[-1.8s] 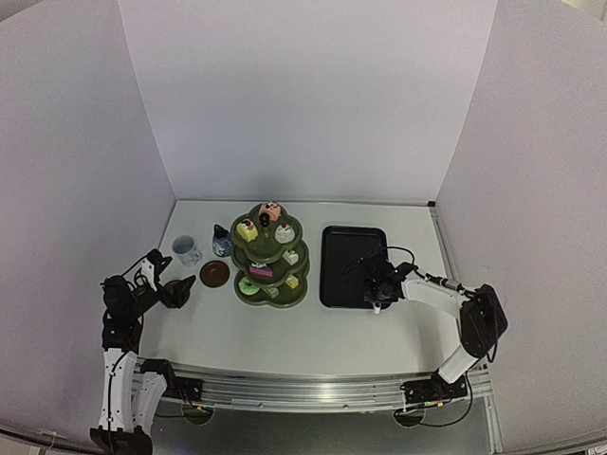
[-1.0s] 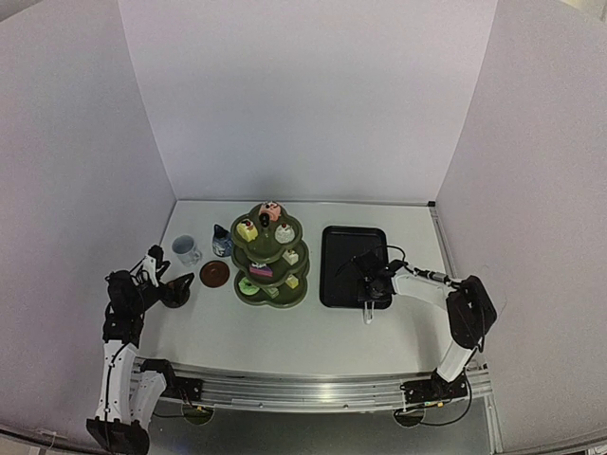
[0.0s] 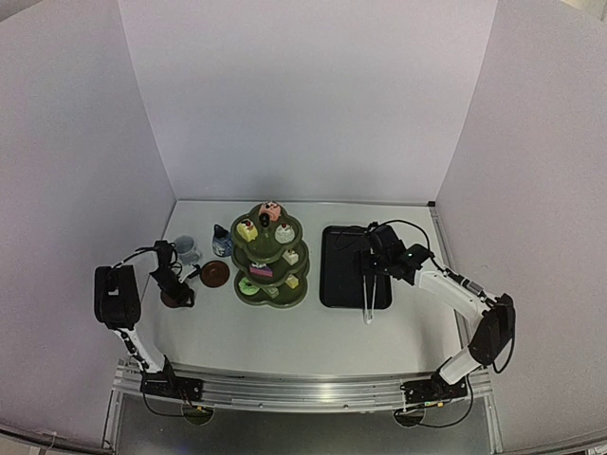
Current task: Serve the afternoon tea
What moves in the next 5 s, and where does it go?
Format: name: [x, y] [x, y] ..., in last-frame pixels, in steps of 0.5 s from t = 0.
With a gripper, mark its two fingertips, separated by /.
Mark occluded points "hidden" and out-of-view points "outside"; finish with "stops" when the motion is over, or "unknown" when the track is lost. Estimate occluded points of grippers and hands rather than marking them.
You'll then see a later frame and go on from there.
brown wooden coaster: [175, 294] [193, 306] [219, 331] [276, 337] [313, 338] stops
brown wooden coaster: [214, 274] [214, 274] [214, 274] [214, 274] [214, 274] [214, 274] hidden [214, 274] [214, 274] [215, 282] [215, 290]
left gripper: [185, 305]/[193, 304] [195, 319]/[203, 319] [214, 345]/[222, 346] [276, 351]/[282, 351] [311, 357]/[318, 356] [309, 342]/[315, 338] [241, 341]/[244, 329] [213, 301]/[212, 292] [213, 291]/[212, 283] [213, 296]/[213, 290] [212, 303]/[214, 298]
right gripper: [358, 273]/[358, 253] [358, 273]/[358, 253] [359, 273]/[358, 254] [366, 281]/[363, 262] [369, 283]/[366, 264] [370, 284]/[367, 265] [373, 285]/[370, 266] [367, 281]/[365, 262] [363, 278]/[362, 259] stops

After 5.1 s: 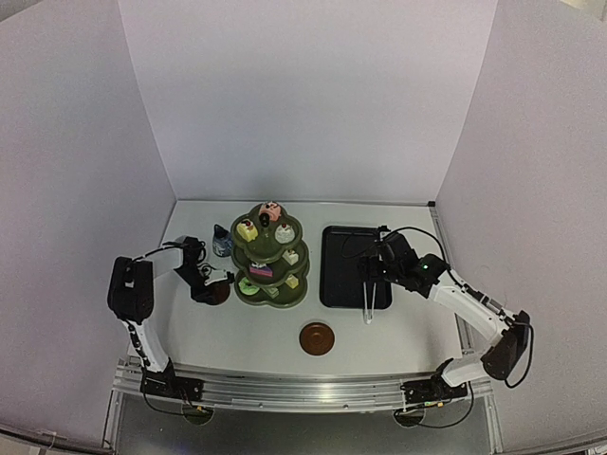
brown wooden coaster: [215, 291] [235, 314] [254, 337] [257, 334] stops
light blue cup: [187, 250] [187, 250] [187, 250] [187, 250] [187, 250] hidden hidden [187, 250] [187, 252] [187, 258] [188, 264]
left gripper: [211, 304]/[214, 299] [231, 328]/[235, 323] [250, 352]/[256, 347] [254, 348]/[259, 343] [254, 345]/[259, 338] [234, 328]/[236, 316] [200, 283]/[200, 270] [170, 242]/[179, 229] [175, 244]/[182, 232] [175, 252]/[181, 242] [176, 260]/[181, 252]

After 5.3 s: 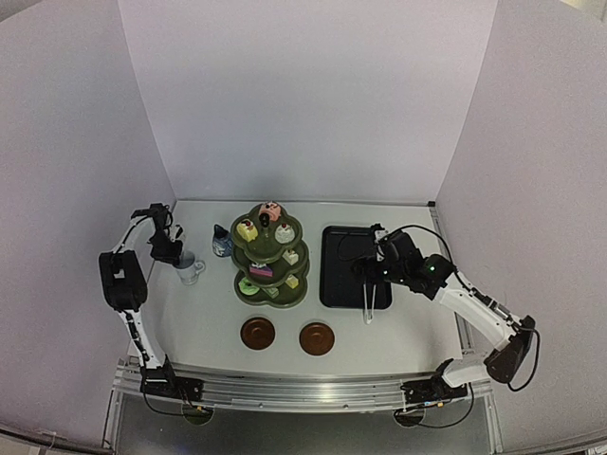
light blue cup: [188, 268] [192, 280] [204, 291] [210, 297] [215, 300] [237, 315] [293, 320] [313, 326] [314, 330] stops
left gripper: [176, 264]/[180, 258] [180, 278]/[183, 272] [192, 287]/[196, 281] [201, 290]/[204, 284] [206, 294]/[214, 283] [200, 285]/[213, 276] [194, 281]/[209, 275] stops
right gripper: [357, 281]/[352, 264] [291, 296]/[283, 287] [231, 311]/[224, 304] [229, 309]/[222, 302] [231, 310]/[227, 304] [254, 321]/[251, 315] [310, 325]/[309, 320] [330, 332]/[329, 328] [331, 336]/[330, 331] stops

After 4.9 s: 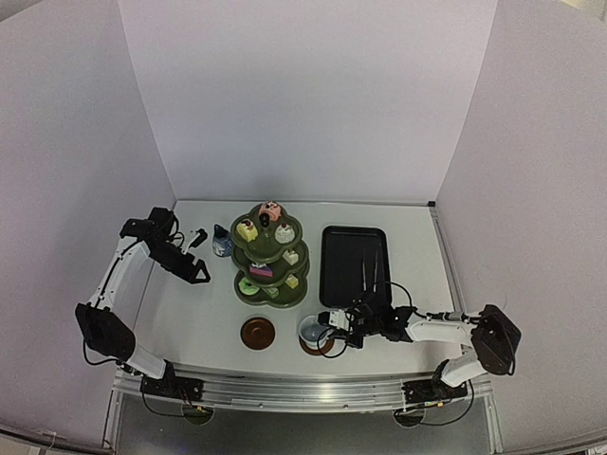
blue patterned teapot: [222, 243] [222, 243] [222, 243] [222, 243] [222, 243] [222, 243] [222, 243] [217, 245] [200, 262] [189, 284] [192, 300]
left gripper: [195, 283]/[210, 280] [195, 283]/[210, 280] [195, 283]/[211, 280] [195, 278]/[210, 275] [197, 266]/[210, 262] [209, 231]/[217, 226] [220, 238]/[227, 233] [212, 239]/[218, 235] [193, 256]/[199, 252] [182, 279]/[187, 273] [184, 295]/[189, 289]
right gripper: [332, 337]/[331, 332] [334, 336]/[333, 331] [333, 336]/[332, 331] [334, 335]/[331, 320] [335, 332]/[331, 303] [338, 313]/[345, 281] [342, 308]/[353, 275] [342, 307]/[352, 274] [323, 298]/[334, 265] [263, 299]/[275, 274] [210, 317]/[218, 298]

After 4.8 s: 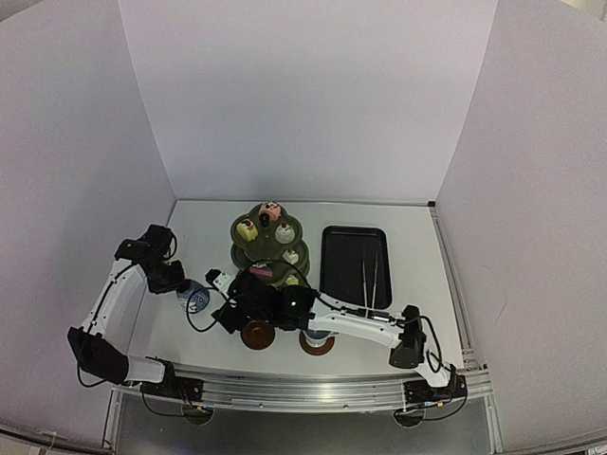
blue patterned teapot: [192, 296] [192, 307] [191, 316] [197, 318] [217, 323] [238, 327] [254, 330] stops
left gripper: [184, 291]/[189, 285] [185, 301]/[189, 296] [185, 309]/[189, 302] [187, 304]/[188, 291] [189, 290]/[187, 270] [193, 278]/[185, 261] [198, 276]/[186, 261] [192, 273]/[179, 257] stops
right gripper: [211, 315]/[222, 295] [207, 321]/[212, 304] [203, 325]/[205, 311] [209, 326]/[210, 318] [229, 330]/[230, 323] [252, 327]/[252, 321] [267, 328]/[267, 322] [267, 323]/[267, 318] [267, 325]/[267, 319] stops

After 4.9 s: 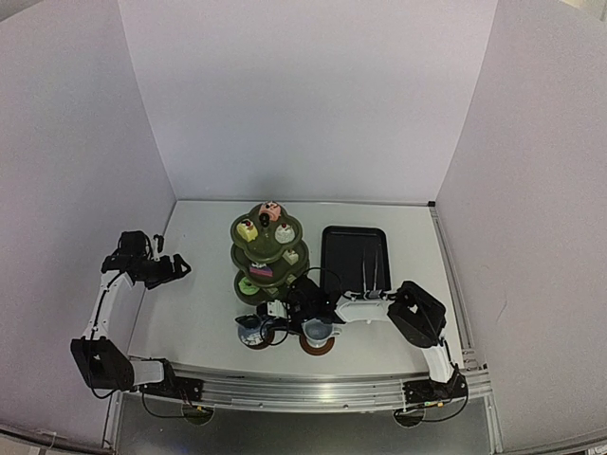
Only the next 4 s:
left gripper: [191, 270]/[178, 254] [190, 270]/[177, 254] [190, 270]/[177, 254] [189, 270]/[177, 253] [189, 269]/[176, 253] [185, 267]/[173, 252] [174, 280]/[167, 263] [173, 292]/[165, 273] [173, 296]/[165, 276]
right gripper: [269, 328]/[269, 322] [270, 328]/[270, 322] [273, 328]/[272, 321] [273, 329]/[271, 319] [271, 330]/[267, 312] [267, 311]/[267, 281] [370, 288]/[369, 267] [408, 307]/[410, 283] [415, 317]/[418, 290]

